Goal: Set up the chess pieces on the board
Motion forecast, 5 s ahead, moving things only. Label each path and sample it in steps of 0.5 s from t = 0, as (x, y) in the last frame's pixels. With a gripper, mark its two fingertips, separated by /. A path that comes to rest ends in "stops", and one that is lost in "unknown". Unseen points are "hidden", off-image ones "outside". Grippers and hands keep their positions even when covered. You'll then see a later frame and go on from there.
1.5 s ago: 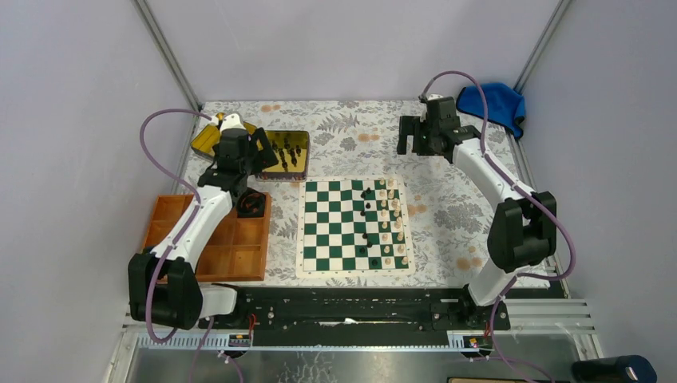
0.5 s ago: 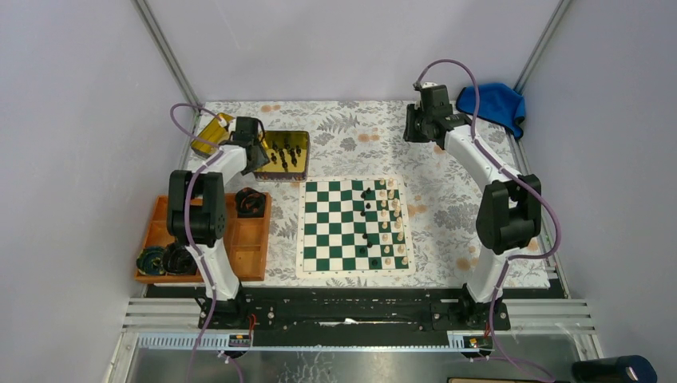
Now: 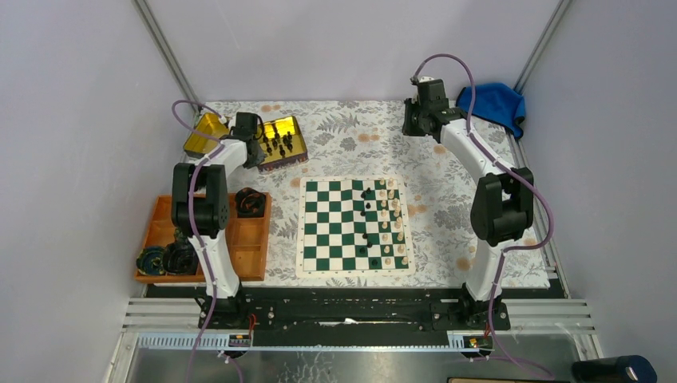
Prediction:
gold tin with black chess pieces: (279, 143) (285, 141) (290, 139) (341, 123) (381, 141) (386, 144) (384, 144) (382, 144) (380, 145) (388, 130) (423, 146)
left gripper: (262, 159)/(255, 163) (267, 157)/(260, 161) (272, 156)/(264, 159) (320, 137)/(313, 139) (359, 149)/(351, 149) (362, 150)/(354, 149) (361, 150)/(353, 149) (361, 147)/(349, 146) (357, 136)/(335, 135) (343, 129)/(318, 129) (333, 135)/(307, 136)
right gripper: (405, 134)/(423, 137) (406, 134)/(424, 137) (407, 134)/(424, 137) (431, 125)/(448, 130) (445, 124)/(465, 130) (423, 129)/(446, 136) (411, 138)/(432, 144) (405, 147)/(421, 152) (403, 151)/(412, 154) (410, 139)/(417, 141) (443, 152)/(450, 156)

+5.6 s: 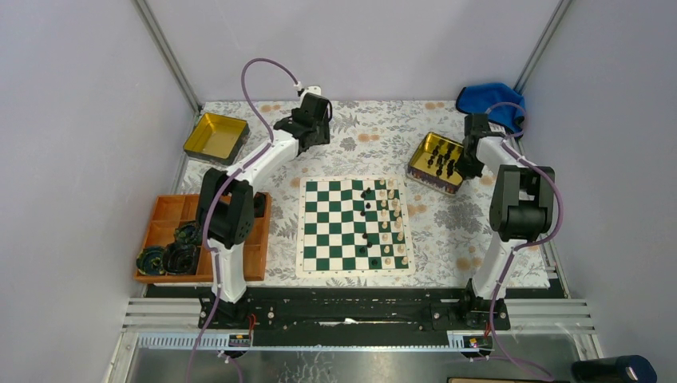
left gripper: (328, 143)/(300, 145) (325, 147)/(296, 148) (326, 149)/(295, 151) (327, 159)/(291, 161) (322, 166)/(285, 170) (320, 169)/(283, 173) (319, 171)/(282, 175) (319, 171)/(282, 175) (319, 171)/(282, 175) (317, 171)/(279, 175) (304, 176)/(264, 183)
right gripper: (458, 171)/(465, 176) (457, 170)/(467, 176) (449, 160)/(469, 170) (411, 148)/(438, 155) (371, 167)/(397, 167) (362, 178)/(384, 176) (363, 186)/(379, 185) (365, 189)/(375, 188) (366, 187)/(372, 186) (362, 176)/(368, 175) (342, 176)/(348, 175)

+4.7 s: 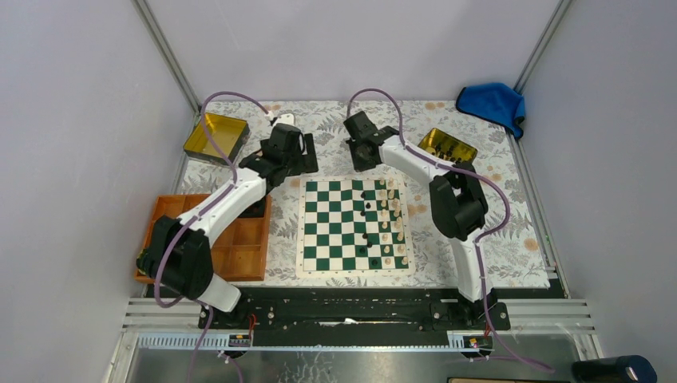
left gripper: (314, 171)/(275, 176) (299, 178)/(259, 186) (290, 182)/(250, 193) (290, 183)/(250, 194) (290, 184)/(250, 195) (291, 185)/(251, 195) (292, 183)/(253, 193) (294, 180)/(255, 190) stops
right gripper: (359, 170)/(365, 169) (334, 179)/(340, 178) (320, 186)/(327, 185) (320, 187)/(327, 186) (320, 188)/(328, 186) (320, 189)/(333, 187) (335, 187)/(353, 184) (355, 186)/(374, 182) (357, 189)/(373, 186) (359, 192)/(370, 189) (360, 192)/(369, 190)

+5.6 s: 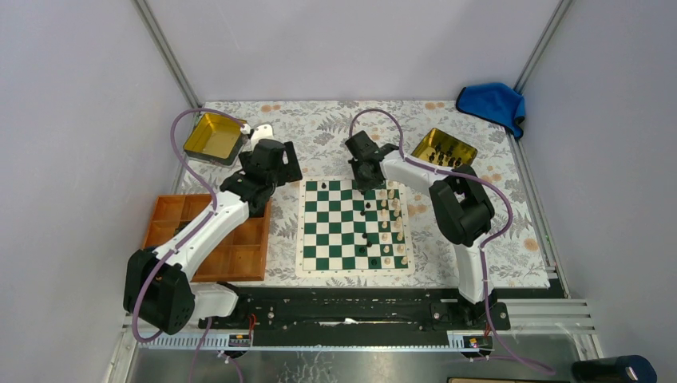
black chess pawn: (363, 194) hidden hidden (323, 193) stops
left gripper: (298, 179)/(260, 186) (294, 177)/(254, 185) (290, 180)/(249, 189) (288, 182)/(248, 192) (288, 182)/(248, 193) (288, 182)/(248, 193) (289, 181)/(248, 192) (290, 179)/(249, 189) stops
right gripper: (361, 193)/(367, 191) (354, 186)/(360, 184) (334, 189)/(340, 187) (322, 192)/(329, 190) (320, 194)/(328, 192) (319, 195)/(329, 193) (320, 196)/(334, 192) (344, 193)/(361, 189) (357, 197)/(375, 194) (362, 199)/(377, 197) (362, 201)/(376, 199)

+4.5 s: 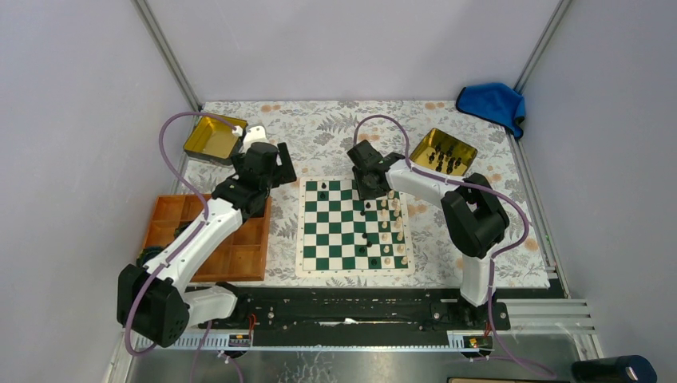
black chess pawn: (368, 205) (368, 205) (368, 204) (367, 203) hidden (323, 203) stops
left gripper: (293, 180)/(254, 188) (293, 180)/(254, 188) (294, 180)/(254, 189) (294, 181)/(255, 189) (285, 180)/(244, 190) (278, 182)/(236, 193) (276, 185)/(235, 196) (276, 185)/(235, 197) (277, 185)/(236, 196) (278, 183)/(237, 194) (283, 184)/(243, 193)
right gripper: (362, 199)/(377, 197) (362, 201)/(376, 199) (363, 202)/(373, 200) (364, 203)/(370, 201) (340, 195)/(346, 193) (323, 200)/(329, 198) (320, 205)/(326, 203) (319, 205)/(326, 203) (318, 205)/(329, 203) (321, 207)/(336, 202) (354, 209)/(371, 205)

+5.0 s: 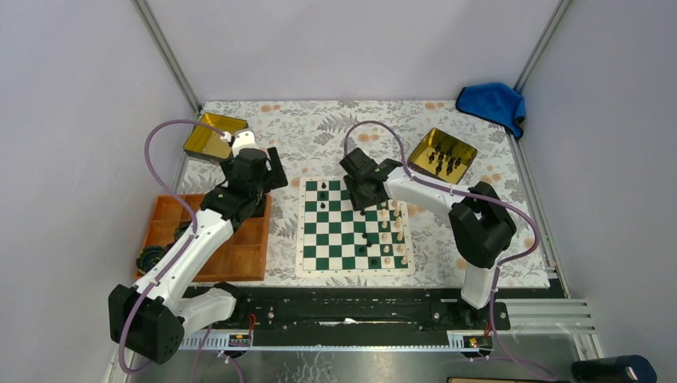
black chess pawn: (363, 213) (363, 213) (363, 213) hidden hidden hidden hidden (323, 214) stops
right gripper: (357, 210)/(373, 205) (358, 214)/(372, 211) (359, 214)/(368, 212) (352, 212)/(359, 210) (340, 210)/(347, 208) (328, 207)/(334, 205) (321, 210)/(327, 208) (319, 214)/(326, 212) (319, 216)/(326, 214) (318, 218)/(330, 215) (327, 218)/(342, 212)

